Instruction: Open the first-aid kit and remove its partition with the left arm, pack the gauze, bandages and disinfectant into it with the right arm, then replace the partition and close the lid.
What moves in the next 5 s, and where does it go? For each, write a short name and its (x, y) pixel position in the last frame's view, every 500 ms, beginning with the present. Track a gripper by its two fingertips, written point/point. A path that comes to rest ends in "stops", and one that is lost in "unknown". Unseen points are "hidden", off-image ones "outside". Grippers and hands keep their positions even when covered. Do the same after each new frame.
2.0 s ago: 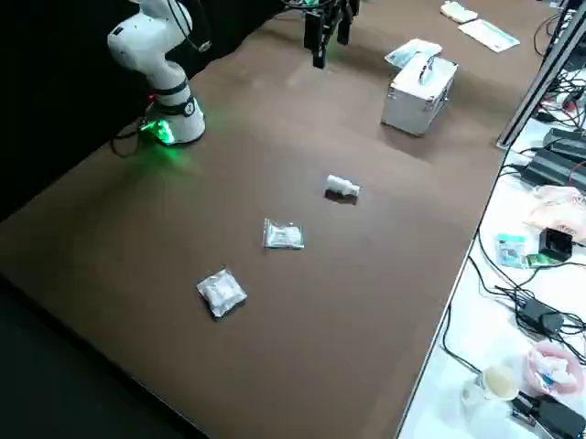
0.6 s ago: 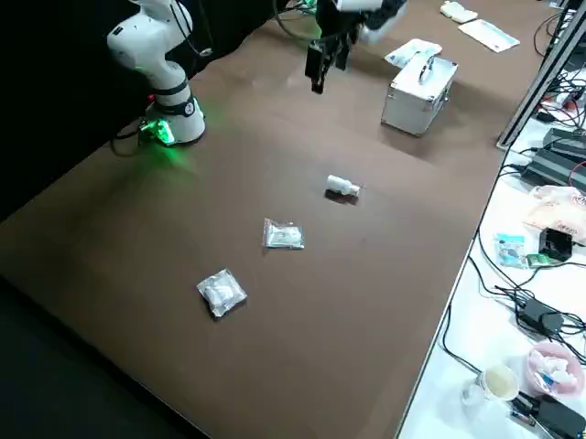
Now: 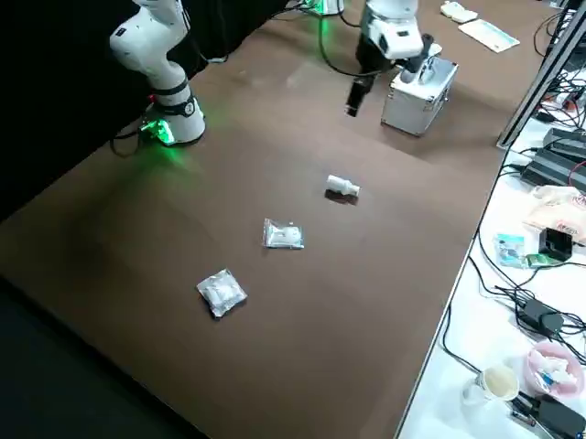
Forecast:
left gripper: (351, 115)/(366, 91) (383, 126)/(399, 103) (391, 125)/(410, 105) (396, 124)/(419, 106) (401, 123)/(427, 108) (399, 122)/(428, 113) (397, 121)/(429, 118) stops
right gripper: outside outside outside outside (414, 29)/(445, 37) (414, 37)/(443, 45) (414, 46)/(441, 53) (414, 53)/(439, 60) (417, 56)/(436, 60) (420, 58)/(432, 61) (421, 59)/(430, 61)

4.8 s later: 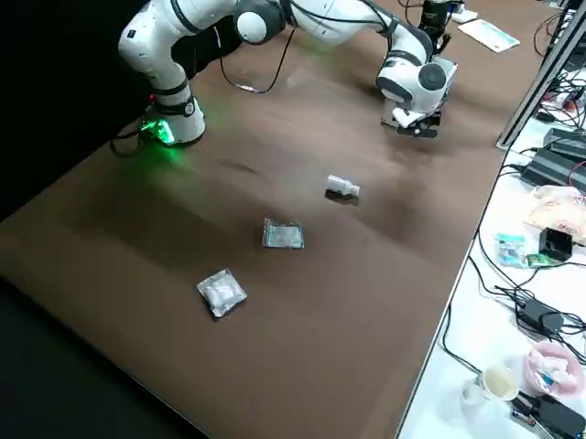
silver first-aid kit: (419, 94) (419, 94) (419, 94) (419, 90) (418, 86) (417, 84) (416, 83) stops
right gripper: (421, 59)/(430, 61) (422, 59)/(430, 61) (422, 57)/(429, 59) (419, 44)/(426, 46) (413, 37)/(419, 39) (409, 33)/(415, 35) (405, 31)/(412, 33) (400, 28)/(408, 30) (393, 19)/(406, 22) (386, 11)/(404, 15) outside

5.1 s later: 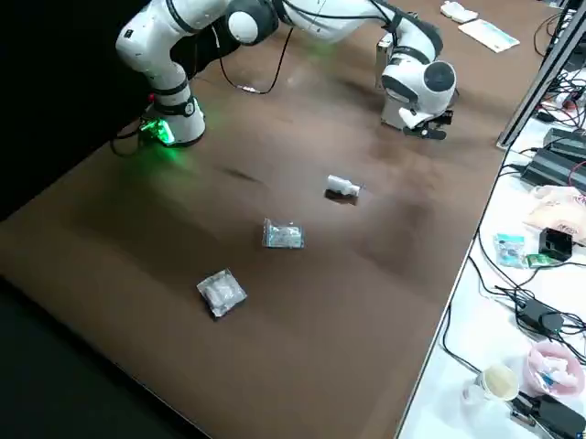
left gripper: (403, 130)/(432, 118) (397, 138)/(424, 123) (392, 147)/(417, 128) (376, 157)/(398, 136) (359, 166)/(378, 145) (350, 184)/(366, 162) (343, 196)/(356, 174) (337, 199)/(349, 178) (334, 196)/(345, 179) stops
right gripper: outside outside outside outside (441, 40)/(447, 32) (431, 61)/(438, 52) (424, 74)/(433, 65) (423, 77)/(431, 68) (418, 83)/(426, 73) (418, 84)/(425, 76) (419, 84)/(424, 78)

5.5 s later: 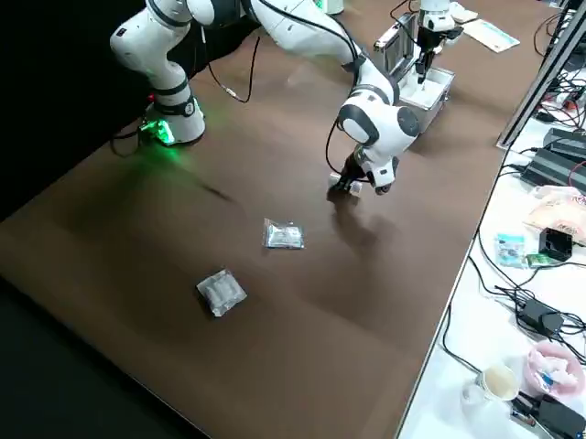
white partition tray: (422, 88) (422, 87) (424, 84) (427, 79) (441, 66) (459, 50) (481, 32) (490, 24) (489, 38) (486, 63) (478, 74)
white disinfectant bottle: (344, 184) (346, 182) (346, 182) (346, 181) (347, 181) (347, 180) (350, 173) (371, 142) (401, 105) (421, 84) (414, 94)
left gripper: (334, 192)/(342, 182) (336, 191)/(343, 181) (336, 190)/(343, 180) (337, 189)/(343, 179) (337, 189)/(344, 179) (338, 188)/(345, 178) (341, 181)/(348, 171) (363, 150)/(370, 139) (394, 111)/(401, 100) (415, 87)/(424, 77) (409, 90)/(426, 78)
right gripper: (420, 83)/(423, 80) (420, 83)/(423, 79) (423, 79)/(425, 75) (426, 74)/(429, 70) (440, 61)/(443, 58) (457, 46)/(460, 42) (479, 27)/(481, 23) (488, 19)/(490, 15) (487, 33)/(489, 29) (483, 57)/(486, 53) (479, 66)/(482, 63)

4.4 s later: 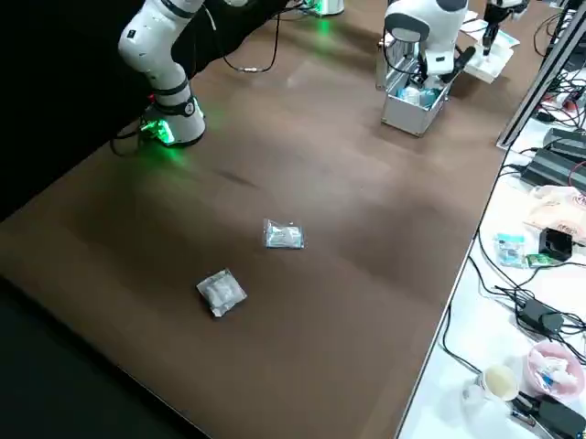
white partition tray: (487, 60) (480, 72) stops
white disinfectant bottle: (422, 82) (415, 92) hidden hidden hidden (413, 96) stops
clear bandage packet with blue trim: (283, 235) (283, 235) (283, 235) (283, 235) (283, 235) (283, 235) (282, 235) (282, 235) (283, 234) (286, 232) (302, 220)
left gripper: (417, 86)/(424, 77) (410, 89)/(425, 78) (402, 103)/(419, 88) (393, 122)/(410, 104) (361, 173)/(376, 152) (325, 221)/(338, 201) (306, 232)/(315, 216) (287, 243)/(292, 231) (289, 242)/(292, 234) (293, 239)/(295, 234) (310, 223)/(312, 218)

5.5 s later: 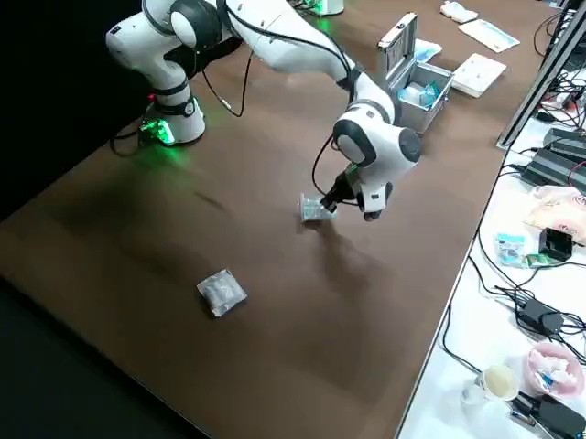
clear bandage packet with blue trim: (318, 209) (358, 158) (398, 108) (423, 78) (419, 89) (417, 94) hidden hidden hidden hidden (416, 93)
left gripper: (326, 208)/(329, 203) (362, 155)/(365, 152) (398, 103)/(401, 100) (421, 72)/(425, 69) (419, 82)/(424, 77) (403, 103)/(411, 94) (371, 137)/(383, 122) (337, 172)/(353, 152) (287, 219)/(308, 205) (236, 266)/(263, 259) (206, 294)/(235, 291)

